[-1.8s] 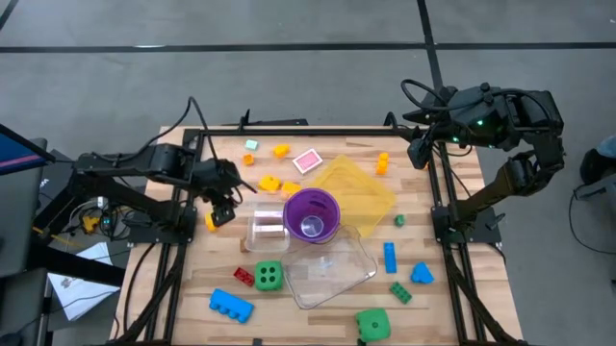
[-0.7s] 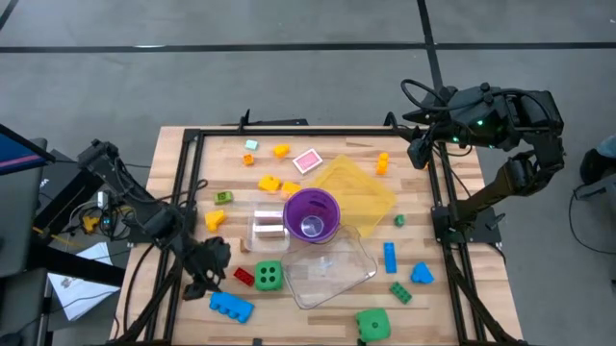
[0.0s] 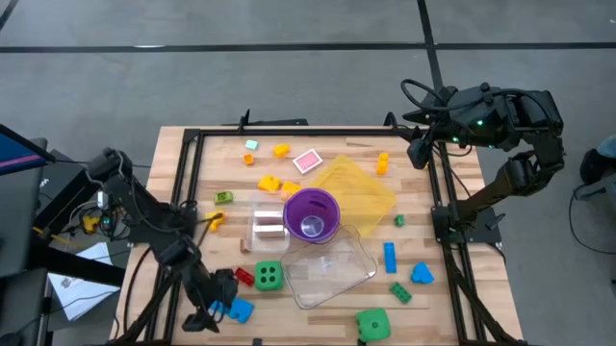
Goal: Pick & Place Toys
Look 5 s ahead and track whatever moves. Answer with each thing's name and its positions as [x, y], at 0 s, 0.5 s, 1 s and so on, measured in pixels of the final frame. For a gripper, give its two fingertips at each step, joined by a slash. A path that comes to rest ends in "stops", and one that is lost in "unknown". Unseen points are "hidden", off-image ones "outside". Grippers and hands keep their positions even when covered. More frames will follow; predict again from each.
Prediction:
large blue toy block: [231, 306] [231, 306] [231, 306] [231, 306] [231, 306] [232, 306] [232, 306] [232, 292] [232, 278] [248, 248] [276, 209]
robot's left gripper: [229, 309]/[217, 333] [232, 298]/[223, 323] [232, 289]/[225, 313] [235, 293]/[225, 317] [231, 295]/[221, 318] [231, 297]/[220, 319] [229, 299]/[224, 317] [226, 299]/[221, 318] [226, 284]/[222, 302] [247, 244]/[249, 253] [276, 207]/[278, 209]
robot's right gripper: [394, 129]/[402, 117] [392, 131]/[400, 119] [393, 125]/[402, 114] [393, 124]/[403, 113] [393, 125]/[402, 114] [393, 125]/[402, 114] [393, 125]/[402, 114] [393, 125]/[402, 114] [393, 125]/[402, 113] [375, 125]/[381, 110] [335, 159]/[334, 140]

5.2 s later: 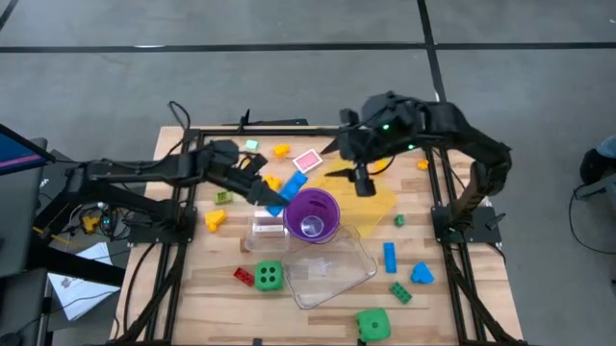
large blue toy block: [287, 193] [299, 193] [295, 197] [292, 198] [291, 196] [296, 194] [321, 182] [347, 164] [355, 170] [355, 180] [354, 184]
robot's left gripper: [287, 201]/[289, 203] [298, 203]/[300, 201] [295, 206]/[295, 203] [292, 206]/[291, 203] [293, 205]/[291, 202] [293, 194]/[289, 192] [287, 158]/[282, 155] [268, 133]/[262, 135] [257, 128]/[251, 132] [258, 130]/[252, 133] [259, 125]/[254, 128]
robot's right gripper: [326, 176]/[322, 156] [315, 192]/[308, 173] [303, 201]/[296, 183] [302, 204]/[295, 186] [300, 200]/[296, 189] [304, 196]/[301, 186] [328, 186]/[327, 176] [357, 158]/[360, 150] [354, 180]/[359, 175] [354, 189]/[358, 184] [354, 186]/[359, 181]

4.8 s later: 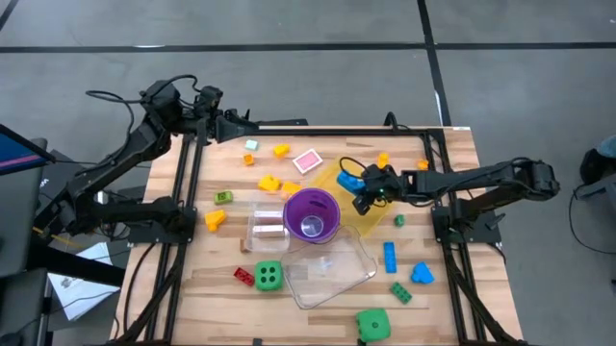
robot's right gripper: [354, 189]/[359, 184] [351, 189]/[356, 184] [349, 183]/[354, 178] [346, 186]/[353, 178] [343, 186]/[353, 176] [342, 183]/[351, 174] [340, 191]/[341, 190] [342, 190]/[342, 190] [343, 183]/[343, 183] [345, 179]/[345, 179] [342, 176]/[342, 176]

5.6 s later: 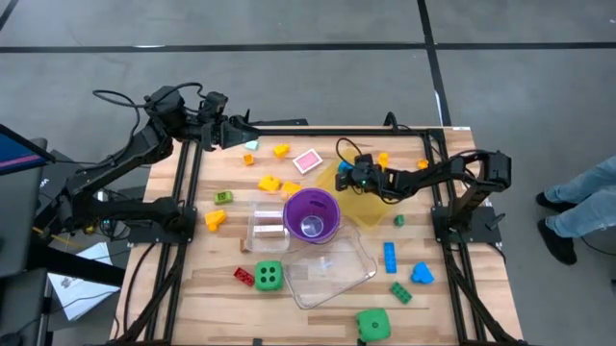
robot's left gripper: [264, 133]/[259, 136] [264, 133]/[258, 136] [264, 134]/[258, 137] [265, 139]/[259, 142] [265, 139]/[259, 142] [265, 141]/[259, 144] [266, 143]/[259, 147] [266, 143]/[259, 147] [266, 143]/[259, 147] stops
robot's right gripper: [344, 170]/[344, 170] [343, 171]/[343, 171] [342, 174]/[342, 174] [339, 179]/[339, 179] [345, 174]/[345, 174] [349, 169]/[349, 169] [340, 170]/[340, 170] [337, 172]/[337, 172] [336, 180]/[336, 180] [336, 184]/[336, 184] [326, 189]/[326, 189]

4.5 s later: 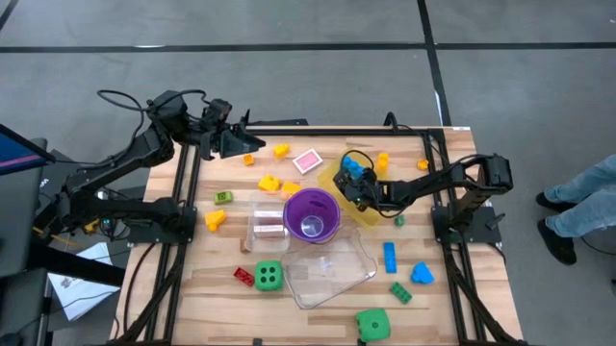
robot's left gripper: [265, 145]/[259, 148] [265, 148]/[258, 151] [265, 148]/[258, 152] [265, 146]/[257, 152] [258, 129]/[248, 139] [248, 108]/[239, 123] [234, 108]/[223, 126] [234, 108]/[223, 125] [231, 107]/[221, 125] [228, 106]/[217, 124] [226, 104]/[215, 122]
robot's right gripper: [336, 184]/[336, 184] [326, 189]/[326, 189] [328, 177]/[328, 177] [338, 157]/[338, 157] [360, 167]/[360, 167] [373, 180]/[373, 180] [385, 225]/[385, 225] [400, 249]/[400, 249] [389, 249]/[400, 251] [387, 255]/[403, 256] [385, 257]/[401, 258]

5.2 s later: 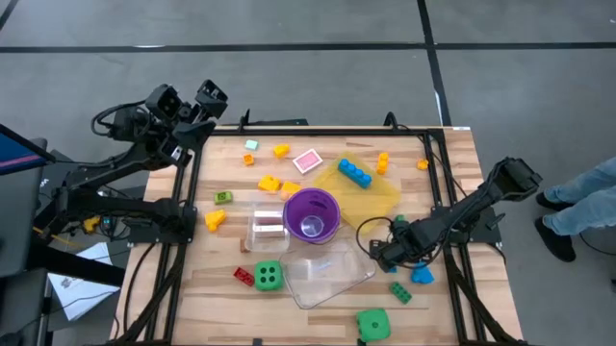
slim blue toy brick: [390, 258] [390, 258] [390, 258] [390, 258] [393, 260] [395, 259] hidden [394, 196] [392, 185] [387, 183] [386, 189]
robot's right gripper: [386, 256]/[402, 257] [389, 250]/[405, 251] [385, 252]/[400, 254] [386, 254]/[402, 256] [392, 256]/[403, 257] [395, 254]/[403, 255] [403, 235]/[410, 235] [398, 204]/[405, 203] [386, 182]/[391, 177] [380, 184]/[384, 179] [380, 189]/[384, 184]

